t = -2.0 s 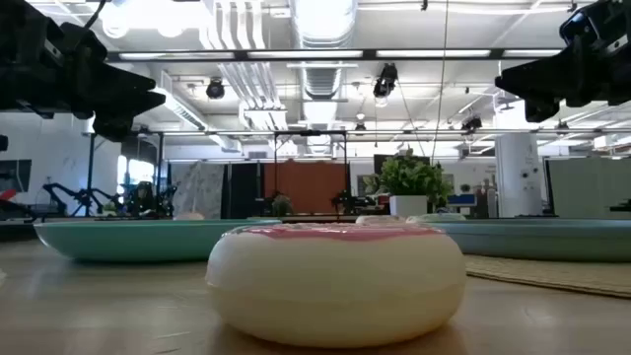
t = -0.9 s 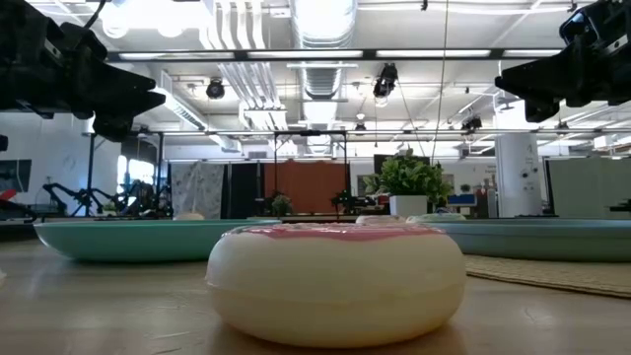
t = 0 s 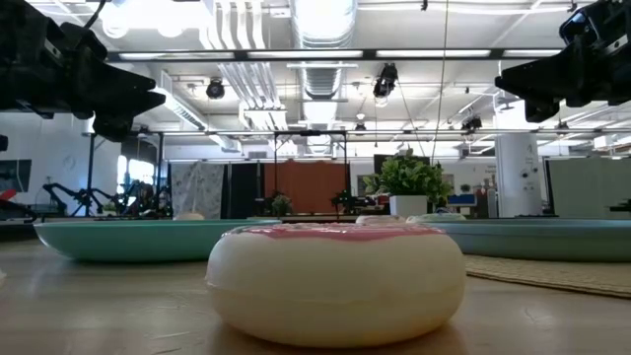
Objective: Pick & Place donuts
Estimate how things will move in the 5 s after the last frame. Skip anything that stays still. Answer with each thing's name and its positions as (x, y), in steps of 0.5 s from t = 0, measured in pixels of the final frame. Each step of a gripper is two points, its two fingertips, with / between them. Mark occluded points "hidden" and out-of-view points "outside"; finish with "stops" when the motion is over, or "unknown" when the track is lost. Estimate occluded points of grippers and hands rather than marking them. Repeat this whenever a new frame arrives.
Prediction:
large green-frosted donut: (436, 226) (436, 226) (436, 226) (436, 226) (436, 226) (436, 226) (427, 210) (467, 152) (505, 214) (488, 225) (488, 225)
robot's right gripper: (500, 79)/(496, 84) (487, 89)/(486, 98) (480, 98)/(481, 109) (455, 149)/(473, 168) (434, 202)/(455, 208) (439, 231)/(456, 235) (429, 215)/(433, 216) (469, 165)/(469, 166) (502, 221)/(505, 223) (478, 187)/(482, 192) (406, 186)/(424, 190)

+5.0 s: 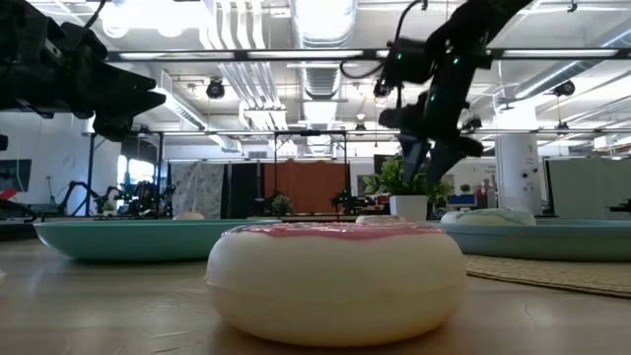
large lavender-frosted donut: (382, 226) (382, 226) (383, 226) (458, 200) (534, 173) (576, 187) (588, 215) (589, 222) stops
robot's left gripper: (162, 108)/(155, 98) (162, 108)/(155, 98) (162, 108)/(155, 98) (162, 108)/(155, 98) (162, 108)/(155, 98) (162, 108)/(155, 99) (162, 108)/(155, 98) (164, 95)/(157, 82) (169, 80)/(166, 62) (166, 67)/(163, 46) (180, 59)/(175, 42)
robot's right gripper: (406, 186)/(424, 190) (377, 213)/(397, 215) (384, 235)/(400, 236) (400, 200)/(401, 200) (512, 164)/(513, 165) (584, 199)/(587, 201) (597, 207)/(596, 211) (529, 159)/(540, 169) (488, 146)/(508, 166) (470, 132)/(483, 152) (509, 127)/(515, 145)

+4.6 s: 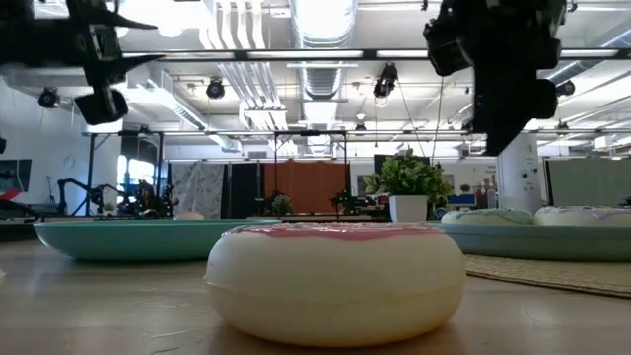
large pink-frosted donut: (335, 284) (335, 284) (335, 284) (335, 284) (334, 284) (375, 231) (481, 100) (532, 155) (524, 205) stops
robot's left gripper: (167, 62)/(165, 41) (181, 73)/(174, 58) (252, 105)/(257, 82) (321, 145)/(334, 115) (314, 242)/(331, 241) (345, 252)/(348, 251) (457, 98)/(457, 97) (492, 152)/(495, 150) (457, 185)/(481, 174) (303, 154)/(321, 150) (202, 169)/(218, 168)
robot's right gripper: (484, 137)/(494, 156) (508, 124)/(514, 139) (512, 93)/(504, 108) (512, 81)/(504, 96) (517, 86)/(509, 100) (533, 89)/(523, 102) (540, 58)/(534, 78) (537, 69)/(532, 87) (536, 70)/(531, 87) (533, 70)/(528, 86) (526, 73)/(524, 89)

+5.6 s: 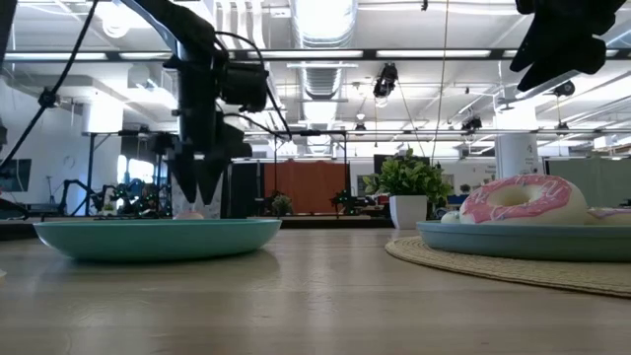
small golden donut: (188, 220) (189, 219) (191, 218) (187, 181) (125, 208) (120, 231) hidden hidden hidden hidden hidden
small cream donut: hidden hidden hidden hidden hidden hidden hidden hidden hidden (220, 202) (180, 197)
robot's left gripper: (195, 200)/(207, 202) (188, 217)/(198, 220) (196, 212)/(196, 212) (195, 174)/(195, 174) (132, 202)/(134, 203) (141, 161)/(147, 163) (198, 187)/(206, 188) (198, 212)/(206, 212) (194, 234)/(202, 233) (222, 201)/(222, 201) (179, 194)/(179, 194)
robot's right gripper: (513, 73)/(520, 89) (510, 74)/(518, 90) (507, 78)/(516, 93) (507, 78)/(515, 93) (504, 80)/(511, 93) stops

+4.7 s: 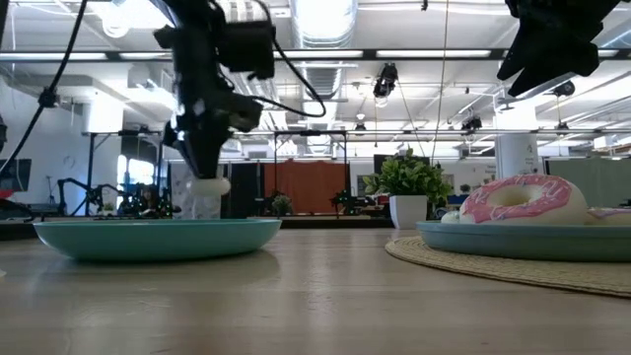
small cream donut: (208, 186) (162, 204) (156, 203) (158, 188) (187, 155) (186, 161) (181, 171) (181, 186) hidden hidden hidden
robot's left gripper: (210, 188)/(210, 188) (165, 205)/(166, 205) (152, 204)/(159, 204) (156, 192)/(161, 189) (181, 163)/(195, 149) (169, 182)/(182, 170) (174, 188)/(187, 174) (172, 188)/(184, 173) (161, 189)/(170, 176) (174, 226)/(183, 216) (188, 224)/(198, 214)
robot's right gripper: (500, 81)/(510, 94) (501, 81)/(509, 93) (502, 81)/(508, 93) (457, 64)/(461, 89) (352, 94)/(356, 119) (230, 114)/(231, 116) (185, 129)/(185, 129) (192, 190)/(192, 190) (213, 163)/(213, 163) (294, 156)/(294, 157) (325, 174)/(331, 181)

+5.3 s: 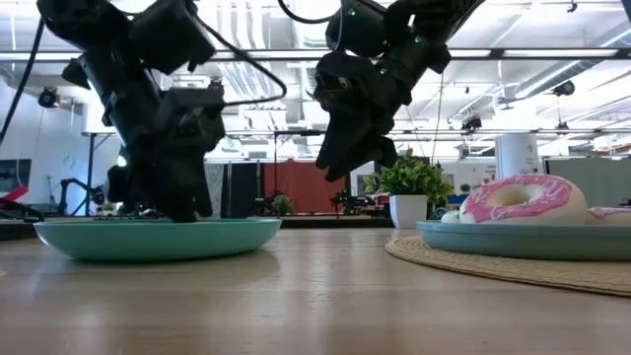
small cream donut: hidden (240, 223) (247, 170) (264, 123) (278, 85) (283, 86) (288, 99) (288, 129) (233, 173) (207, 203) (209, 217)
teal plate: (158, 240) (177, 240) (177, 240) (177, 240) (177, 240) (177, 240) (177, 240) (177, 240) (177, 240) (175, 240) (172, 240)
robot's left gripper: (200, 224)/(210, 213) (236, 218)/(237, 216) (244, 159)/(244, 159) (266, 106)/(266, 106) (276, 95)/(276, 95) (279, 96)/(279, 95) (276, 132)/(281, 117) (244, 106)/(251, 95) (215, 103)/(224, 93) (212, 107)/(220, 99) (211, 108)/(219, 100)
robot's right gripper: (320, 170)/(327, 180) (324, 175)/(332, 185) (293, 108)/(296, 119) (290, 78)/(286, 74) (292, 80)/(284, 72) (289, 92)/(284, 87) (292, 96)/(292, 96) (296, 118)/(297, 120) (235, 161)/(236, 164) (208, 190)/(209, 193) (215, 194)/(228, 209)

